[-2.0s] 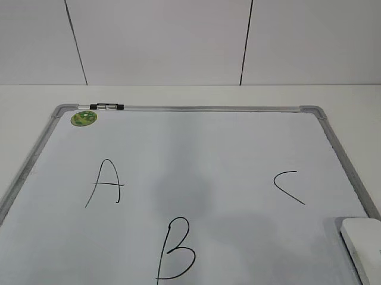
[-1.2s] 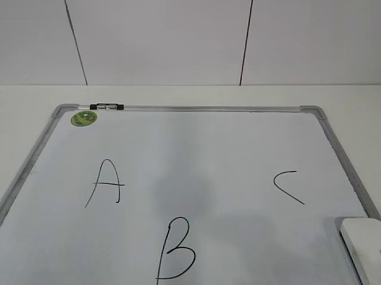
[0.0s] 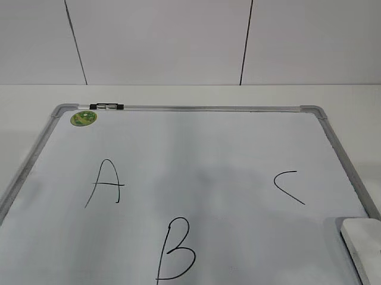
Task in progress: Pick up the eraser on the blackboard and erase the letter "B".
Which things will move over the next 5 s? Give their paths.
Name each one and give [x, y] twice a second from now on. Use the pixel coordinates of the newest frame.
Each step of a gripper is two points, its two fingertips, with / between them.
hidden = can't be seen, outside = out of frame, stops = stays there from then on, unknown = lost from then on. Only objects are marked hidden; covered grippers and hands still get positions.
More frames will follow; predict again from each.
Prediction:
robot's left gripper: outside outside/[9, 137] [29, 140]/[43, 140] [28, 153]/[41, 154] [28, 153]/[41, 153] [31, 153]/[43, 154] [32, 157]/[45, 157] [39, 157]/[40, 157] stops
robot's right gripper: outside outside outside outside outside outside outside outside outside [373, 264]/outside [362, 263]/outside

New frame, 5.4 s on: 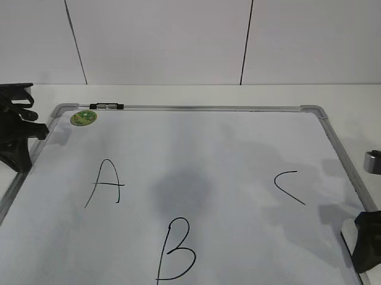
white rectangular eraser: [376, 260] [376, 260] [377, 260] [363, 252] [349, 244] [272, 226] [238, 226] [225, 233] [180, 260] [182, 253] [223, 212]
robot's right gripper: [359, 270]/outside [362, 271]/outside [362, 271]/outside [364, 261]/outside [337, 247]/[374, 244] [246, 230]/[282, 222] [216, 228]/[248, 217] [206, 237]/[238, 222] outside/[181, 267] [159, 276]/[193, 251] [212, 211]/[243, 201]

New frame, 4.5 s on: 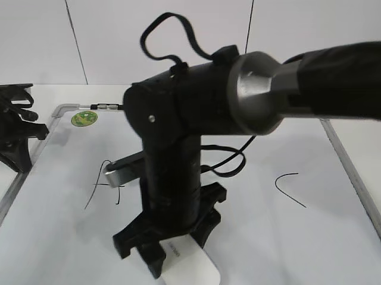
white rectangular eraser: [182, 253] [225, 211] [177, 242] [153, 252] [194, 211] [231, 181] [281, 151] [322, 147] [339, 157] stops
robot's right gripper: [161, 272]/[195, 248] [212, 211]/[243, 201] [155, 248]/[188, 227] [127, 266]/[162, 242] [188, 197]/[218, 187] [207, 179]/[236, 173] [262, 139]/[291, 141] [306, 140]/[337, 140] [315, 161]/[346, 161] [316, 153]/[345, 157] [322, 156]/[351, 158]

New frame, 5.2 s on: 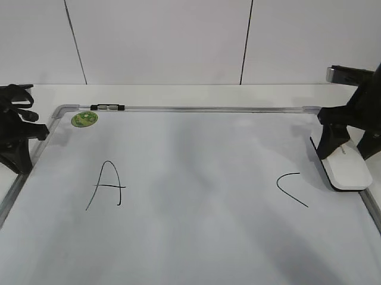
white rectangular eraser: [341, 160] [341, 163] [341, 168] [342, 171] stops
robot's left gripper: [39, 160]/[41, 160] [39, 160]/[41, 160] [39, 160]/[41, 160] [38, 161]/[40, 161] [38, 162]/[40, 162] [34, 161]/[43, 161] [18, 137]/[38, 138] outside/[9, 112] outside outside outside
robot's right gripper: [323, 156]/[353, 159] [323, 156]/[353, 159] [323, 166]/[353, 169] [325, 167]/[358, 170] [323, 142]/[357, 146] [333, 108]/[368, 112] [355, 65]/outside outside outside outside outside

